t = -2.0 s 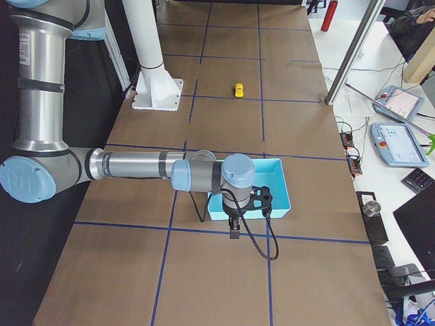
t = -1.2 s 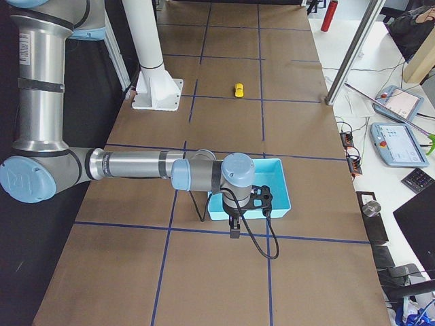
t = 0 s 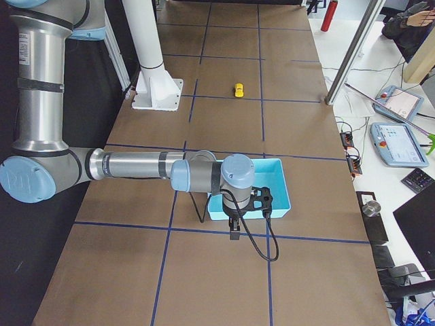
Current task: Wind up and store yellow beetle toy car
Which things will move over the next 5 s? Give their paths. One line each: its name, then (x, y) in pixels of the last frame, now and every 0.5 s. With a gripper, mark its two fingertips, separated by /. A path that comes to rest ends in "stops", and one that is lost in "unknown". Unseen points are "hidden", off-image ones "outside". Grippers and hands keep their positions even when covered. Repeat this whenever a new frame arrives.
robot's left gripper: outside (260, 6)/(254, 12) (262, 32)/(250, 37) (254, 51)/(241, 54) (248, 64)/(234, 63) (242, 76)/(228, 75) (242, 85)/(228, 85) (247, 86)/(232, 87) (250, 90)/(236, 91) stops

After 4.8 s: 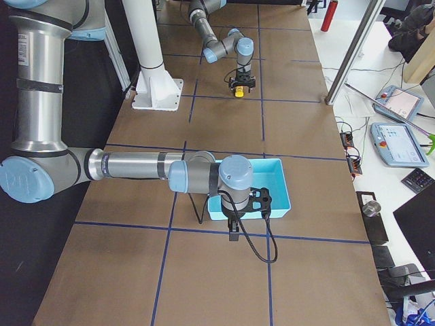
yellow beetle toy car: (239, 90) (239, 90) (239, 91) (239, 91) (239, 91) (238, 92) (236, 93) (234, 94) (232, 95) (230, 96) (229, 94)
robot's left gripper: (249, 93)/(234, 93) (247, 93)/(234, 93) (247, 94)/(234, 94) (245, 95)/(234, 95) (244, 96)/(235, 96) (243, 95)/(235, 95) (243, 97)/(234, 97) (237, 101)/(229, 101) (235, 102)/(227, 101) stops

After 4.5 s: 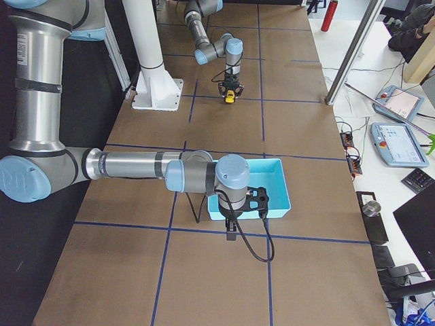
yellow beetle toy car: (230, 96) (229, 94) (228, 91) (228, 89) (228, 90) (228, 90) (221, 118) (211, 160) stops
robot's left gripper: (234, 102)/(226, 101) (233, 101)/(225, 100) (232, 97)/(224, 97) (232, 94)/(224, 94) (232, 91)/(225, 90) (236, 84)/(225, 84) (243, 69)/(230, 68) (246, 52)/(233, 52) (248, 36)/(237, 38) (251, 16)/(241, 20) (248, 0)/(241, 6)
robot's right gripper: (231, 210)/(231, 235) (231, 210)/(231, 235) (231, 210)/(231, 235) (231, 210)/(231, 235) (230, 210)/(231, 235) (230, 210)/(230, 235) (230, 210)/(230, 235) (231, 209)/(231, 234) (236, 206)/(237, 231) (245, 171)/(250, 192) (238, 136)/(249, 152)

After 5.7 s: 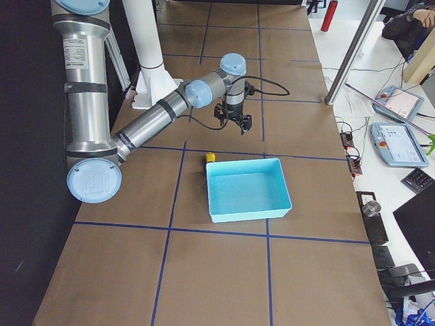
yellow beetle toy car: (211, 160) (211, 160) (211, 160) (211, 160) (211, 160) (210, 161) (209, 161) (209, 159) (210, 153) (212, 141) (222, 161)
robot's left gripper: outside/(237, 1) outside/(237, 0) outside/(236, 1) outside/(236, 0) outside/(233, 1) outside outside outside stops
robot's right gripper: (223, 126)/(242, 133) (214, 134)/(233, 136) (202, 144)/(221, 144) (200, 152)/(218, 152) (200, 160)/(218, 160) (200, 161)/(218, 160) (199, 161)/(216, 160) (203, 160)/(213, 159) (205, 151)/(214, 151) (208, 139)/(217, 139) (219, 159)/(230, 159)

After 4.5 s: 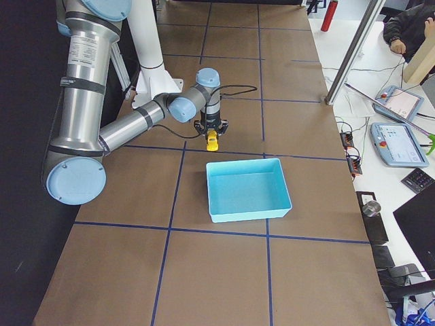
yellow beetle toy car: (212, 141) (222, 161) (231, 181) (236, 189) (238, 190) (241, 192) (239, 194) (239, 194) (239, 194) (239, 194) hidden
robot's right gripper: (208, 139)/(217, 139) (219, 159)/(230, 159) (229, 181)/(239, 182) (233, 186)/(243, 187) (234, 189)/(243, 190) (236, 189)/(245, 190) (234, 187)/(248, 188) (234, 179)/(254, 180) (243, 178)/(263, 187) (246, 185)/(259, 205) (239, 200)/(241, 223)

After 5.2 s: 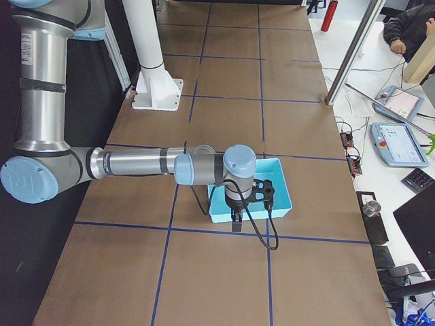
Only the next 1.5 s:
robot's right gripper: (237, 203)/(237, 227) (233, 208)/(231, 232) stops

